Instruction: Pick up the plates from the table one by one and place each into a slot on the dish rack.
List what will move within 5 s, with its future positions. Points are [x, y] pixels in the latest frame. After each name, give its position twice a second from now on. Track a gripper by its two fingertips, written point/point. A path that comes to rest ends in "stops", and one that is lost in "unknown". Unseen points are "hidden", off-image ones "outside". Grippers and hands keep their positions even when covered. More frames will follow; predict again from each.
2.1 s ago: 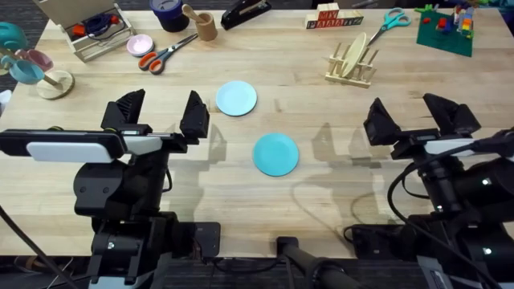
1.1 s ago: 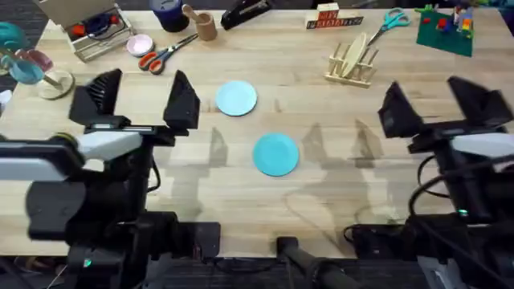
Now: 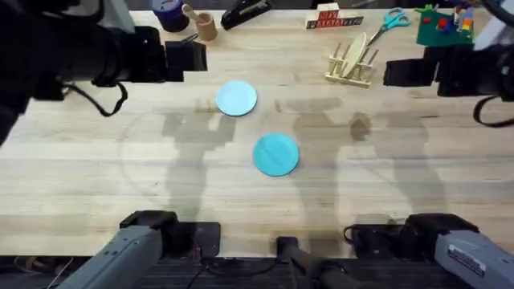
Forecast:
robot's left gripper: [144, 59]/[192, 58] [154, 66]/[198, 65] [193, 60]/[193, 60] [220, 74]/[220, 74] [223, 85]/[223, 85] [224, 93]/[224, 93] [228, 97]/[228, 97] stops
robot's right gripper: [392, 75]/[441, 74] [388, 78]/[434, 77] [388, 78]/[434, 77] [388, 78]/[434, 77] [388, 78]/[434, 77] [388, 78]/[434, 77] [388, 78]/[434, 77] [374, 64]/[416, 65] [300, 56]/[334, 55] [255, 74]/[285, 75] [235, 89]/[262, 93]

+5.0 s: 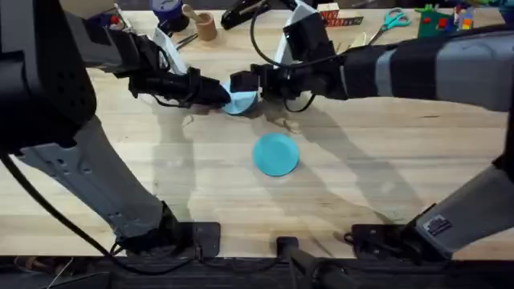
light blue plate: [238, 95] [235, 92] [235, 93] [267, 85] [317, 65] [367, 44] [388, 37] [390, 39] [392, 40] [381, 44] [370, 51]
robot's left gripper: [228, 97]/[228, 97] [227, 96]/[227, 96] [227, 97]/[227, 97] [215, 76]/[215, 76] [229, 69]/[229, 69] [221, 62]/[249, 80] [213, 59]/[254, 84] stops
robot's right gripper: [235, 89]/[262, 93] [245, 90]/[246, 90] [246, 91]/[246, 91] [276, 82]/[276, 82] [326, 64]/[326, 64] [382, 27]/[382, 27] [427, 16]/[427, 16] [428, 16]/[428, 16] [411, 24]/[411, 24] [396, 30]/[396, 30] [385, 36]/[385, 36]

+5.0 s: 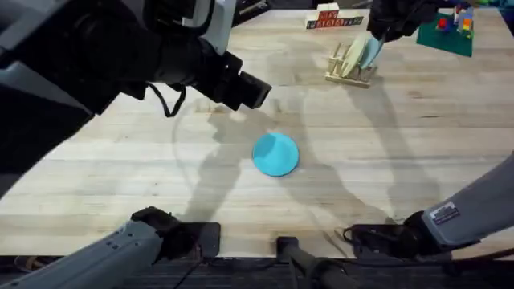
robot's left gripper: [213, 59]/[254, 84] [213, 59]/[254, 84] [213, 59]/[254, 84] [213, 59]/[254, 84] [213, 59]/[254, 84] [213, 59]/[254, 84] [213, 59]/[254, 84] [211, 73]/[249, 91] [240, 93]/[240, 94] [267, 96]/[267, 96] [269, 124]/[269, 124]
robot's right gripper: [385, 36]/[385, 36] [377, 46]/[377, 46] [376, 46]/[376, 46] [373, 45]/[379, 45] [393, 28]/[402, 29] [399, 25]/[460, 31] [412, 52]/[475, 63] [360, 92]/[404, 98] stops

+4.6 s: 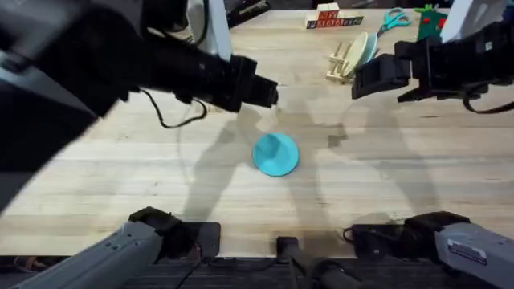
robot's left gripper: [273, 95]/[273, 95] [266, 131]/[266, 131] [261, 144]/[261, 144] [263, 150]/[263, 150] stops
robot's right gripper: [358, 94]/[400, 97] [358, 94]/[400, 97] [358, 94]/[400, 97] [358, 94]/[400, 97] [358, 94]/[400, 97] [348, 102]/[386, 105] [318, 123]/[347, 127] [293, 136]/[318, 139] [274, 142]/[298, 143] [273, 151]/[286, 151] [281, 150]/[281, 150]

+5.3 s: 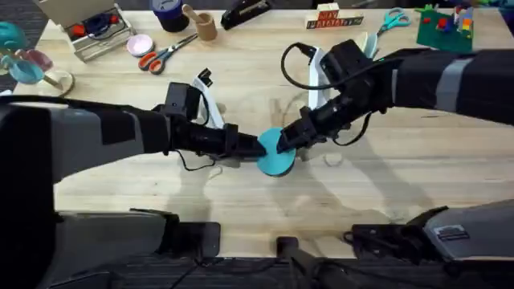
teal plate: [276, 151] [289, 140] [327, 110] [374, 59] [403, 16] [398, 14] [398, 14] [412, 19] [418, 23] [416, 27] [396, 40]
robot's left gripper: [264, 151]/[264, 151] [260, 139]/[260, 139] [237, 121]/[237, 121] [209, 77]/[210, 77] [178, 58]/[226, 71] [174, 57]/[222, 70] stops
robot's right gripper: [281, 150]/[281, 150] [288, 136]/[288, 136] [329, 118]/[329, 118] [381, 62]/[381, 62] [417, 8]/[417, 8] [412, 1]/[412, 1] [412, 2]/[412, 2] [424, 8]/[424, 8] [436, 14]/[436, 14] [427, 20]/[427, 20] [405, 34]/[405, 34]

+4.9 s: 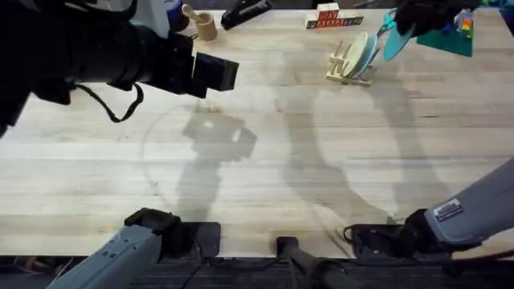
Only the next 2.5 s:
teal plate: [400, 38] [382, 50] [374, 56] stops
robot's right gripper: [410, 31]/[410, 31] [394, 41]/[394, 41] [384, 50]/[384, 50] [383, 50]/[384, 50] [380, 49]/[387, 50] [407, 17]/[458, 25]

